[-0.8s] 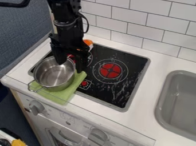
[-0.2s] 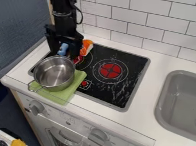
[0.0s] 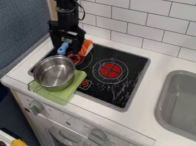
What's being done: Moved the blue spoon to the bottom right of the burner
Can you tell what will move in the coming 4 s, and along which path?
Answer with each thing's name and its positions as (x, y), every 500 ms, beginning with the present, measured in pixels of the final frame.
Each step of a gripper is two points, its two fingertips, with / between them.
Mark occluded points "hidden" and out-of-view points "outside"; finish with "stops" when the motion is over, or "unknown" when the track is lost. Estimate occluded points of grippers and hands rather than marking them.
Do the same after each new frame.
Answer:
blue-handled spoon: (64, 46) (64, 46) (64, 46) (68, 43) (71, 40) (92, 59) (123, 93) stops
black robot gripper: (57, 49)/(76, 54) (54, 45)/(72, 51) (54, 52)/(71, 55) (60, 49)/(74, 52) (65, 45)/(77, 48) (84, 65)/(96, 68) (112, 100)/(126, 105) (111, 102)/(128, 108) (108, 98)/(134, 108)

